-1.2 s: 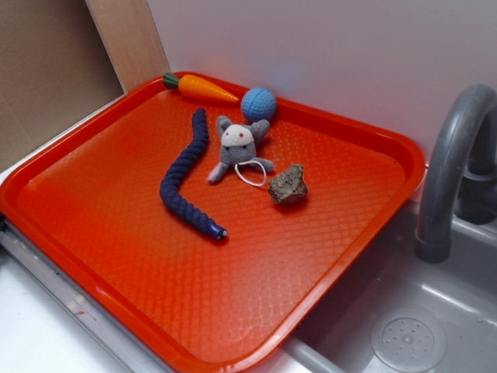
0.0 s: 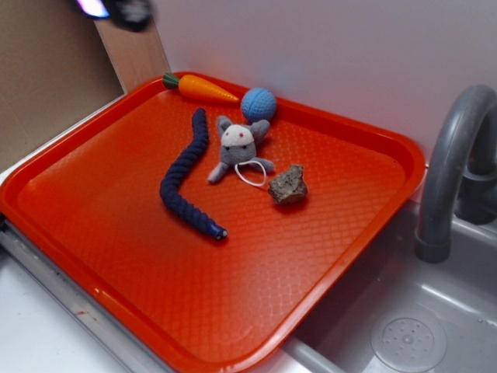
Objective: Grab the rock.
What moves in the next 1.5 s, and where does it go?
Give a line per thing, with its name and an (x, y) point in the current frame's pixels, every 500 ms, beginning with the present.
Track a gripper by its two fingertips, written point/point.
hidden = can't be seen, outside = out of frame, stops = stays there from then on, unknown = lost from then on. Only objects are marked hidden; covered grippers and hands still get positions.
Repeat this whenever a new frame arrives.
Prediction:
brown rock: (288, 186) (288, 186) (288, 186) (299, 188)
black robot gripper: (97, 17)/(129, 28) (206, 93)/(249, 119) (251, 152)/(295, 182) (279, 187)/(322, 218)

